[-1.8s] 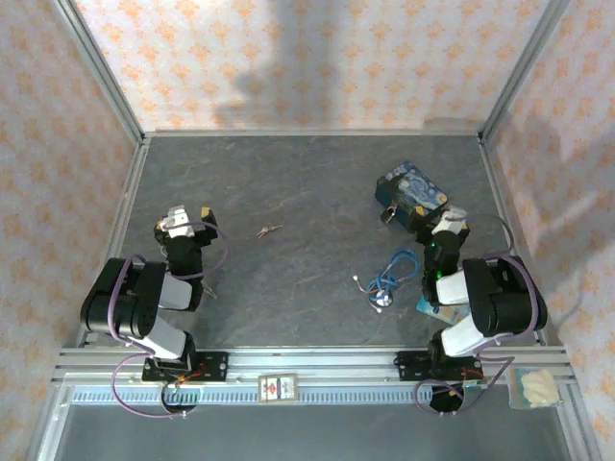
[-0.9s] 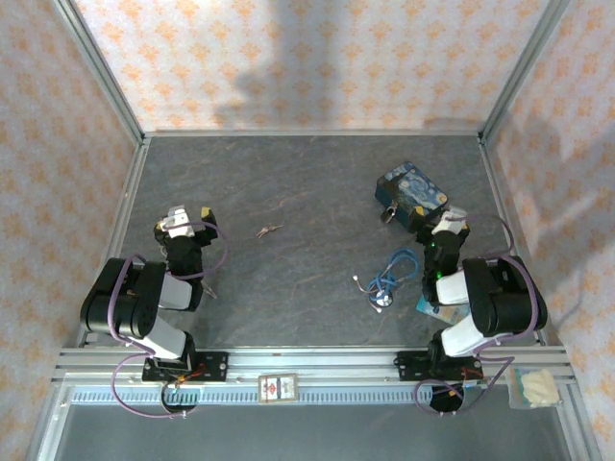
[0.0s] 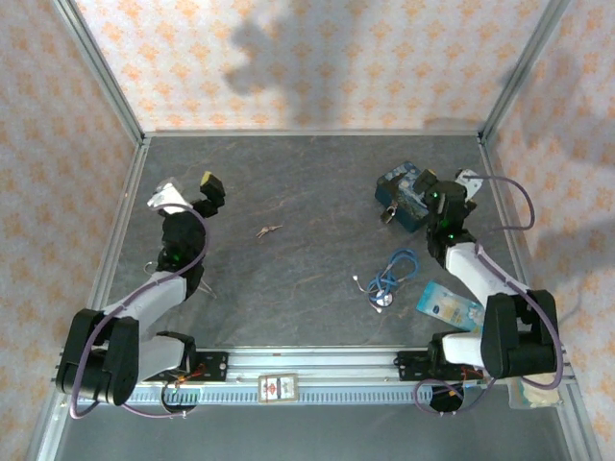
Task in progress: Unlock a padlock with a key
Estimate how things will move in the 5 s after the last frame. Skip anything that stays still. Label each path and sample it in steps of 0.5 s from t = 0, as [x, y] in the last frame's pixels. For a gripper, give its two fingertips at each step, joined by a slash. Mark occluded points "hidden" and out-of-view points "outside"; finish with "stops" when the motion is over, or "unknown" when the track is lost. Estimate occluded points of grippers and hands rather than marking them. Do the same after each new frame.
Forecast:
blue Starry Night tin box: [410, 196] [410, 196] [395, 187] [349, 185] [306, 186] stops
small metal padlock: [388, 213] [388, 213] [381, 208] [347, 207] [314, 209] hidden hidden hidden [311, 209] stops
silver keys on a ring: [268, 230] [268, 230] [268, 230] [268, 230] [268, 230] hidden hidden hidden hidden [265, 230] [289, 262]
robot's left gripper: [182, 183]/[212, 172] [221, 191]/[245, 181] [222, 197]/[245, 186] [222, 198]/[245, 186] [219, 215]/[240, 200] [217, 217]/[238, 201] [200, 214]/[219, 195] [200, 219]/[219, 200] [200, 218]/[219, 200] [201, 217]/[219, 200] [214, 219]/[232, 204]
robot's right gripper: [425, 173]/[457, 187] [412, 193]/[439, 209] [402, 191]/[424, 198] [359, 185]/[374, 184] [312, 179]/[325, 171] [294, 189]/[310, 177] [242, 234]/[253, 222] [245, 230]/[256, 219] [258, 241]/[267, 233] [263, 233]/[263, 233] [286, 262]/[286, 262]

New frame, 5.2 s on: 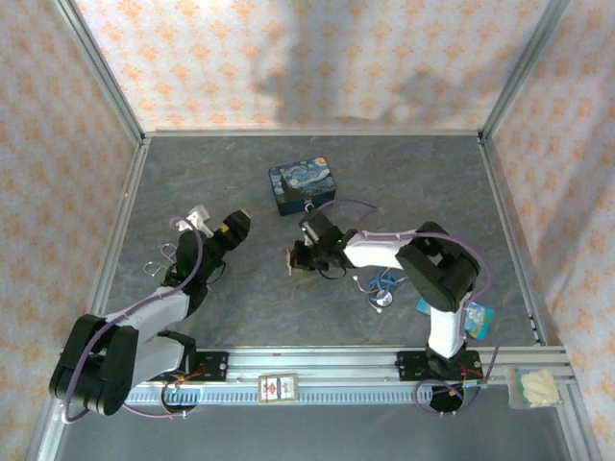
silver keys on a ring: [289, 262] [301, 240] [300, 235] [300, 231] [303, 228] [308, 228] [314, 228] [314, 230] [314, 230] [313, 230] [306, 217]
robot's left gripper: [232, 222]/[249, 212] [272, 245]/[286, 241] [290, 244]/[298, 240] [298, 239]/[303, 236] [298, 235]/[298, 235] [307, 217]/[307, 217] [314, 230]/[314, 230] [314, 231]/[314, 231] [314, 232]/[314, 232] [290, 212]/[303, 218] [299, 210]/[305, 213]
robot's right gripper: [286, 263]/[286, 263] [298, 239]/[298, 239] [297, 232]/[297, 232] [296, 231]/[296, 231] [298, 227]/[301, 230] [319, 202]/[325, 199] [315, 224]/[316, 219] [316, 231]/[316, 229] [316, 229]/[316, 229] [317, 232]/[317, 232] [306, 217]/[306, 217]

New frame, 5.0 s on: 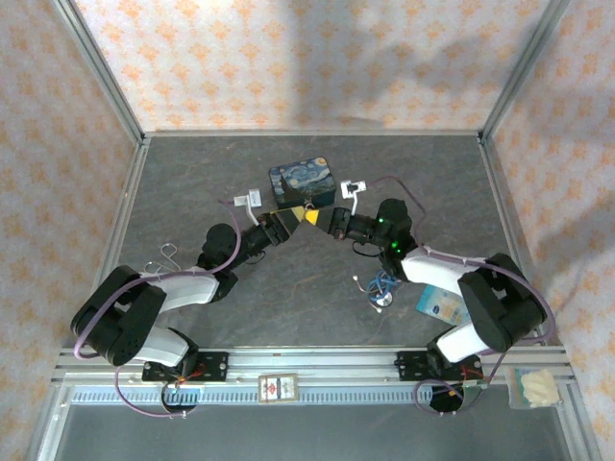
blue Starry Night tin box: [303, 186] [303, 186] [303, 186] [303, 186] [303, 186] [303, 186] [303, 186] [303, 186] [301, 185] [292, 187] [288, 192]
silver keys on a ring: [306, 217] [304, 216] [312, 213] [316, 221] [316, 222] [316, 221] [330, 217] [341, 214] [345, 215] [346, 220] [334, 236]
robot's left gripper: [299, 210]/[305, 213] [302, 205]/[304, 207] [306, 205]/[306, 205] [317, 208]/[317, 208] [317, 210]/[317, 210] [316, 209]/[316, 209] [290, 203]/[304, 200] [307, 215]/[322, 211] [311, 212]/[324, 208] [319, 209]/[319, 209] [314, 217]/[314, 217]
robot's right gripper: [306, 217]/[306, 217] [304, 218]/[304, 218] [304, 219]/[307, 215] [314, 215]/[317, 209] [314, 222]/[316, 218] [315, 219]/[315, 219] [324, 215]/[324, 215] [340, 211]/[340, 211] [343, 213]/[343, 213] [344, 217]/[344, 217] [332, 232]/[332, 232]

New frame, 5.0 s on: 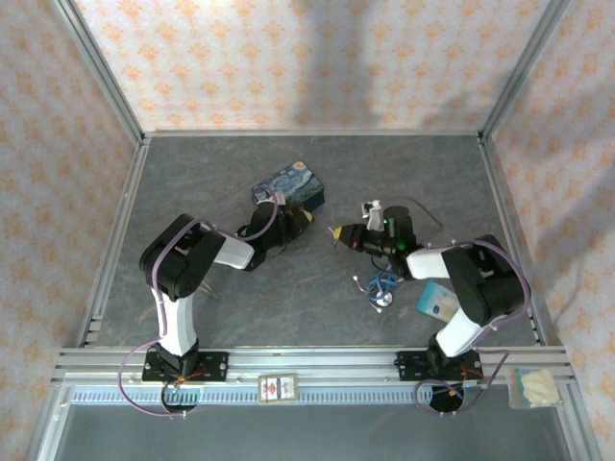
blue Starry Night tin box: [288, 192] [299, 187] [300, 188] [300, 188] [300, 188] [302, 189] [304, 190] [304, 190] [308, 191] stops
small metal padlock: [306, 214] [310, 207] stops
silver keys on a ring: [334, 236] [328, 232] [326, 229] [325, 226] [325, 225] [323, 224] [325, 224] [325, 223] [326, 219] stops
robot's left gripper: [314, 217]/[314, 217] [319, 212]/[319, 212] [320, 210]/[320, 210] [319, 211]/[319, 210] [320, 211]/[320, 211] [320, 209]/[320, 209] [321, 211]/[321, 211] [321, 211]/[321, 211] [322, 210]/[322, 210] stops
robot's right gripper: [332, 232]/[332, 232] [326, 230]/[326, 230] [325, 227]/[325, 227] [324, 224]/[324, 224] [324, 223]/[324, 223] [321, 222]/[321, 222] [323, 223]/[324, 223] [325, 221]/[325, 221] [325, 216]/[325, 216] [324, 212]/[324, 212] [324, 211]/[324, 211]

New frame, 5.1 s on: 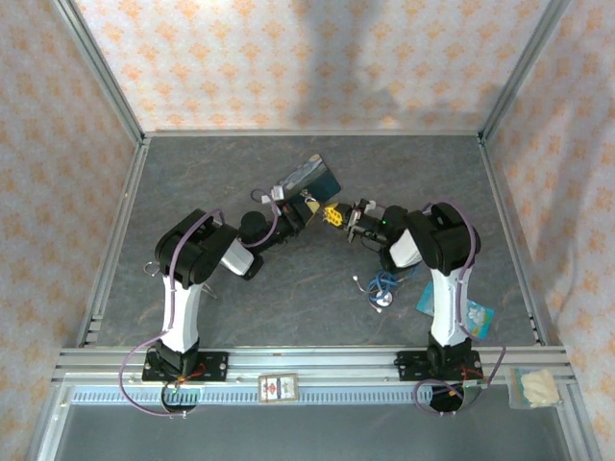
blue Starry Night tin box: [307, 185] [304, 185] [303, 190] [304, 188] [304, 187] [304, 187] [303, 187] [302, 187] [300, 187] [297, 187] [294, 190]
small metal padlock: [312, 204] [307, 204] [308, 208] [308, 207] [307, 207] [307, 207] [307, 207] [306, 206] [304, 205] [302, 206] [301, 210]
robot's left gripper: [322, 208]/[322, 208] [318, 208]/[318, 208] [318, 213]/[318, 213] [318, 213]/[318, 213] [317, 213]/[317, 213] [317, 214]/[317, 213] [317, 213]/[317, 213] [317, 213]/[317, 213] [313, 211]/[313, 211] [313, 212]/[313, 212] [311, 219]/[311, 219]
robot's right gripper: [322, 212]/[322, 212] [319, 208]/[319, 209] [327, 194]/[329, 201] [326, 213]/[329, 215] [318, 219]/[321, 219] [323, 215]/[326, 214] [320, 217]/[322, 217] [319, 219]/[319, 219] [315, 217]/[315, 217] [315, 217]/[315, 217] [315, 215]/[315, 222]

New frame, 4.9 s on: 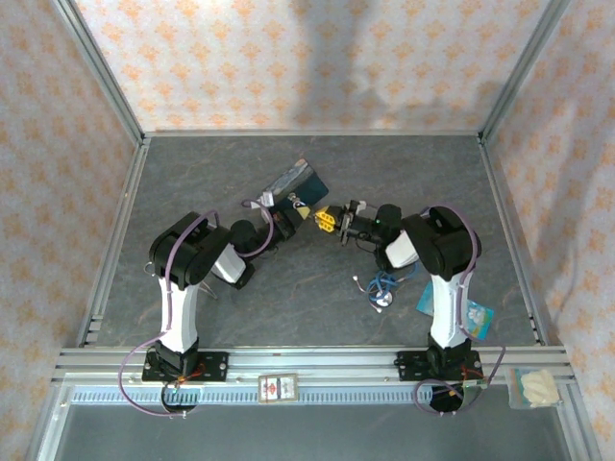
blue Starry Night tin box: [295, 188] [292, 195] [292, 201] [292, 204] [292, 204] [292, 204] [294, 200] [293, 197] stops
small metal padlock: [301, 207] [302, 219] [305, 224] [304, 227] [303, 229] hidden hidden [310, 220] [308, 222] [301, 220] [296, 217]
silver keys on a ring: [315, 218] [314, 231] [315, 234] [313, 237] hidden hidden hidden [320, 236] [315, 235] [309, 232] [302, 228]
robot's left gripper: [311, 213]/[311, 213] [311, 225]/[311, 225] [314, 229]/[314, 229] [300, 234]/[315, 229] [261, 225]/[275, 215] [258, 219]/[269, 208] [258, 218]/[268, 207] [259, 219]/[268, 209] [267, 205]/[276, 196] [267, 203]/[277, 195] [265, 196]/[277, 189]
robot's right gripper: [314, 216]/[314, 218] [324, 196]/[332, 202] [339, 213]/[353, 215] [336, 218]/[351, 215] [295, 232]/[308, 221] [298, 239]/[308, 229] [304, 232]/[307, 228] [307, 226]/[309, 224] [306, 227]/[306, 226] [300, 225]/[300, 225] [294, 222]/[294, 222]

